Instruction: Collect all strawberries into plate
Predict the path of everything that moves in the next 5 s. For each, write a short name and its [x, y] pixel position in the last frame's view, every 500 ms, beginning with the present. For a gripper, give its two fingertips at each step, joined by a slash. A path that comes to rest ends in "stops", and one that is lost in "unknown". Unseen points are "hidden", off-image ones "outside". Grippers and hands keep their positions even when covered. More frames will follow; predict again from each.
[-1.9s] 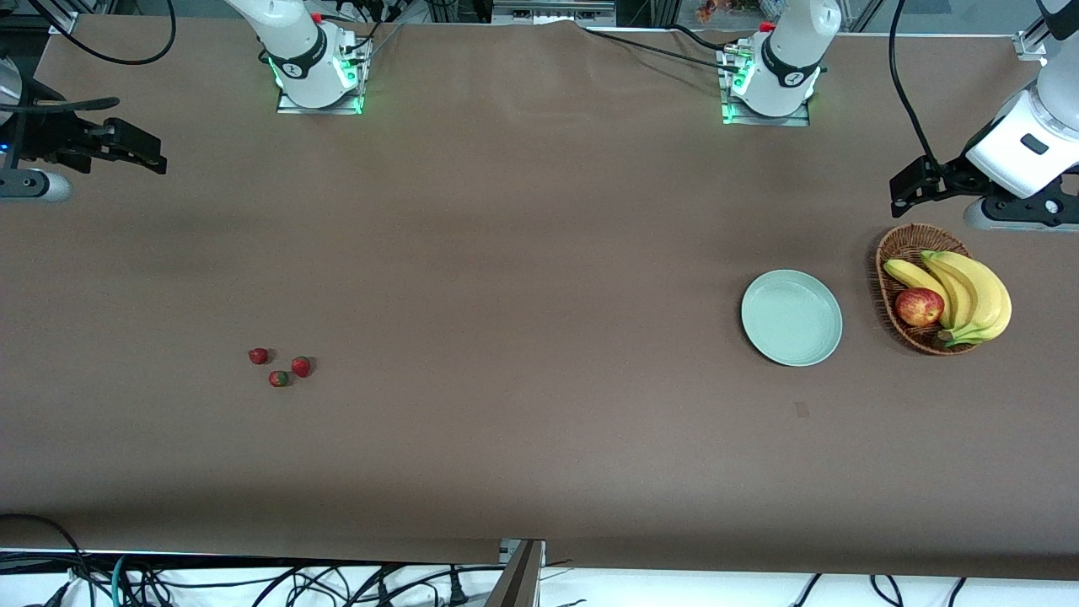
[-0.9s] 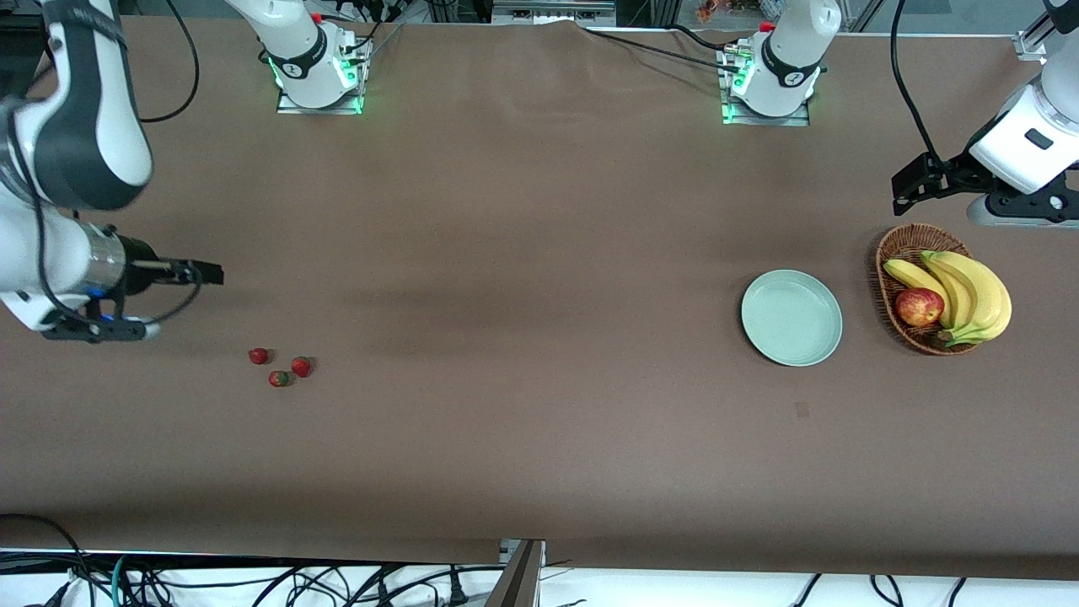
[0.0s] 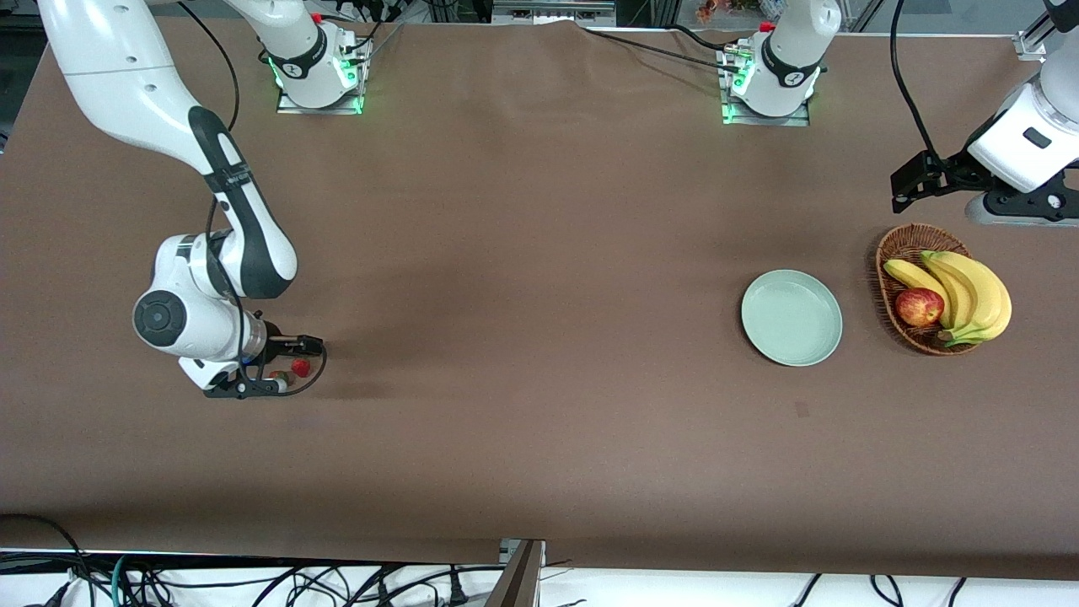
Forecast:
red strawberry: [302, 366] [302, 366] [303, 369] [348, 371] [490, 324] [596, 296] [613, 293] [614, 293] hidden hidden hidden
robot's left gripper: [897, 208]/[968, 210] [896, 207]/[968, 210] [896, 207]/[968, 210] [896, 207]/[967, 210] [896, 207]/[967, 210] [894, 207]/[965, 210] [886, 208]/[955, 212] [842, 215]/[903, 221] [687, 275]/[738, 285] [593, 288]/[638, 288] [594, 294]/[636, 295]
robot's right gripper: [269, 353]/[313, 351] [281, 363]/[324, 361] [296, 366]/[312, 365] [341, 367]/[356, 368] [483, 324]/[498, 328] [604, 290]/[618, 294] [606, 293]/[631, 300] [510, 338]/[554, 349] [377, 363]/[426, 367] [281, 374]/[329, 369] [253, 382]/[298, 371]

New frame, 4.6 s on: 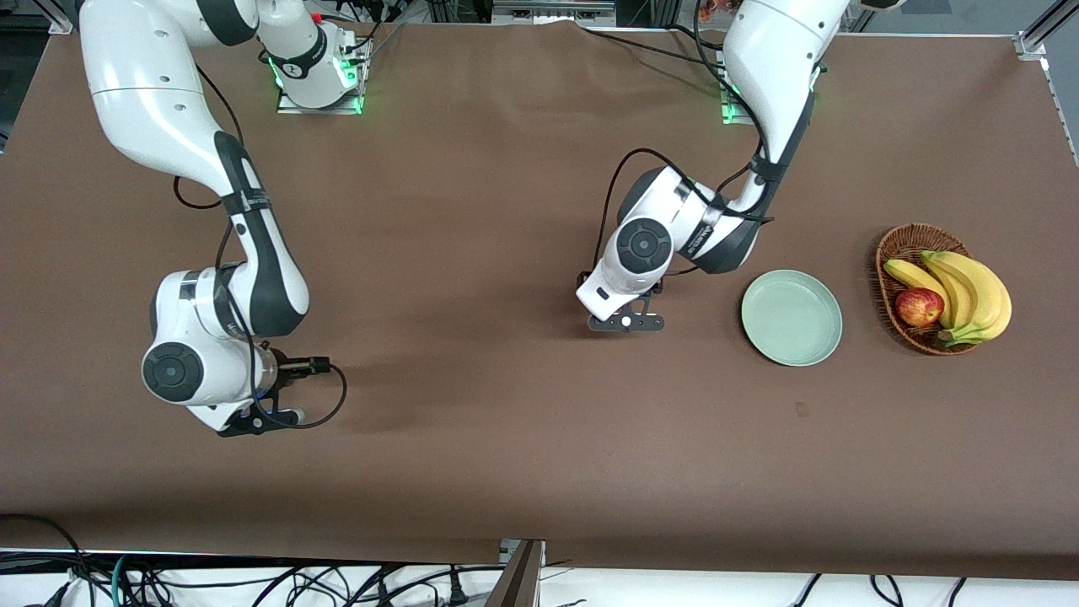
robot's left gripper: [594, 289]/[638, 289] [595, 294]/[636, 295] [601, 290]/[617, 291] [621, 290]/[637, 290] [739, 301]/[758, 302] [802, 314]/[821, 318] [799, 318]/[816, 323] [787, 315]/[825, 327] [775, 298]/[824, 315] [675, 284]/[724, 293] [605, 297]/[650, 295]
robot's right gripper: [272, 374]/[319, 368] [251, 384]/[296, 371] [256, 385]/[295, 373] [271, 381]/[287, 376] [345, 372]/[361, 370] [506, 329]/[521, 333] [590, 303]/[605, 306] [611, 294]/[633, 299] [536, 336]/[579, 345] [394, 361]/[444, 360] [261, 368]/[307, 356]

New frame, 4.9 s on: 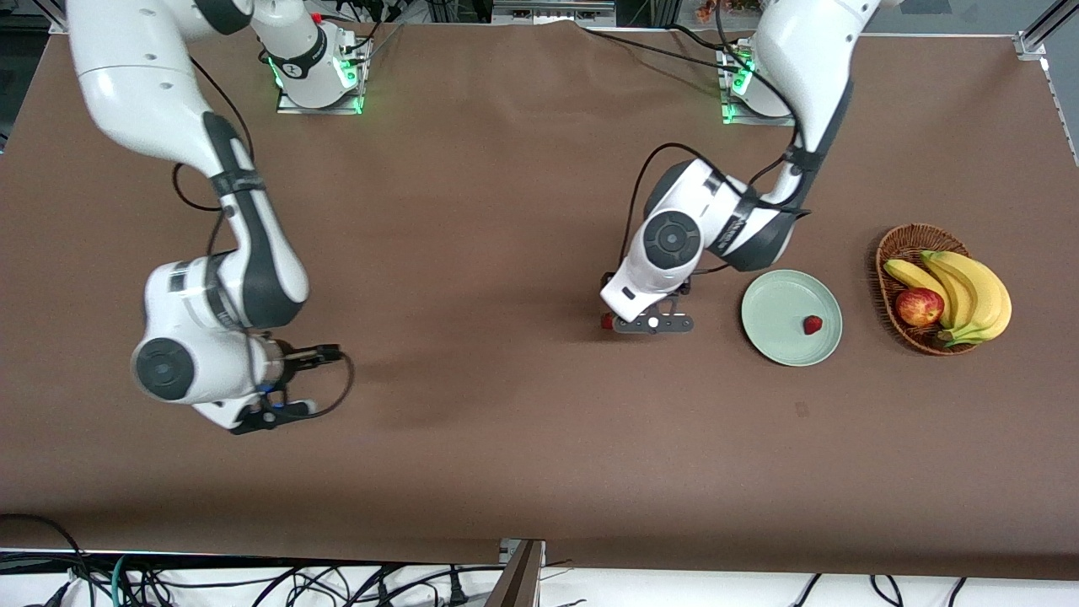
red strawberry with green top: [609, 320] hidden hidden hidden hidden hidden hidden hidden hidden hidden [760, 336]
red strawberry: hidden hidden hidden hidden hidden [300, 361] hidden [587, 298] [607, 293] [622, 290] hidden
robot's left gripper: [619, 291]/[665, 291] [592, 311]/[635, 310] [590, 317]/[628, 317] [601, 321]/[616, 321] [649, 318]/[666, 318] [755, 322]/[772, 325] [769, 324]/[784, 328] [760, 320]/[792, 328] [759, 314]/[805, 327] [718, 302]/[764, 312] [623, 290]/[668, 286]
robot's right gripper: [286, 368]/[334, 357] [244, 367]/[287, 353] [244, 365]/[286, 350] [236, 363]/[276, 347] [253, 356]/[266, 351] [311, 356]/[324, 353] [480, 327]/[493, 329] [593, 293]/[606, 297] [610, 294]/[633, 300] [525, 334]/[569, 345] [397, 343]/[448, 344]

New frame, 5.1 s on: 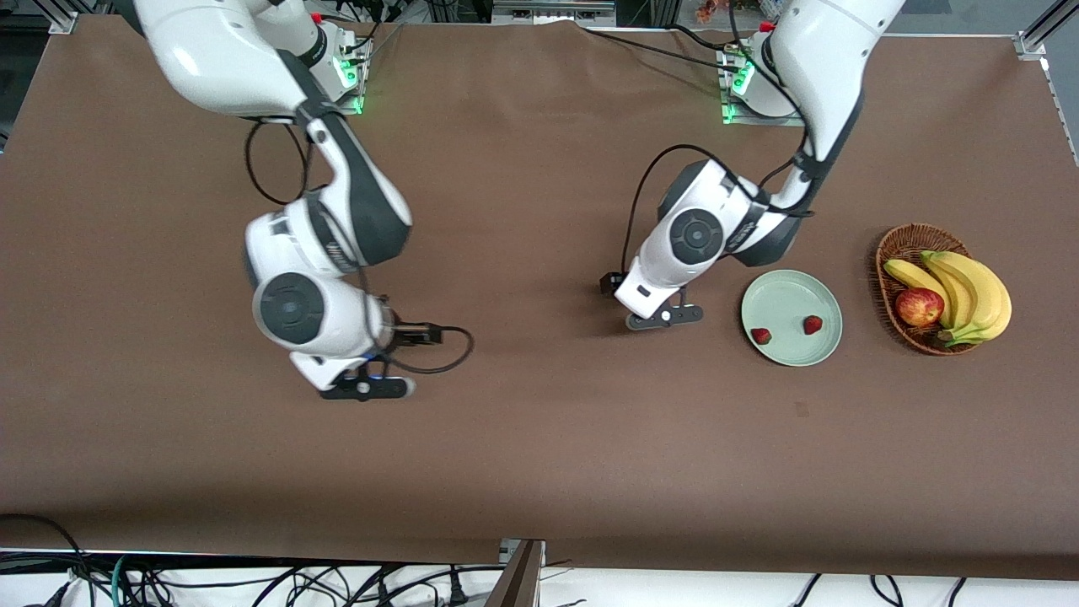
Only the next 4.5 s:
robot's left gripper: [613, 289]/[656, 284] [602, 294]/[641, 288] [604, 290]/[627, 287] [632, 293]/[646, 290] [760, 304]/[777, 303] [773, 301]/[788, 302] [762, 298]/[790, 299] [798, 292]/[852, 294] [880, 250]/[952, 253] [897, 231]/[969, 235]
robot's right gripper: [375, 340]/[426, 339] [255, 302]/[316, 300] [141, 230]/[209, 231] [109, 209]/[177, 213] [75, 169]/[149, 173] [66, 161]/[140, 167] [66, 163]/[141, 169] [69, 165]/[144, 171] stops

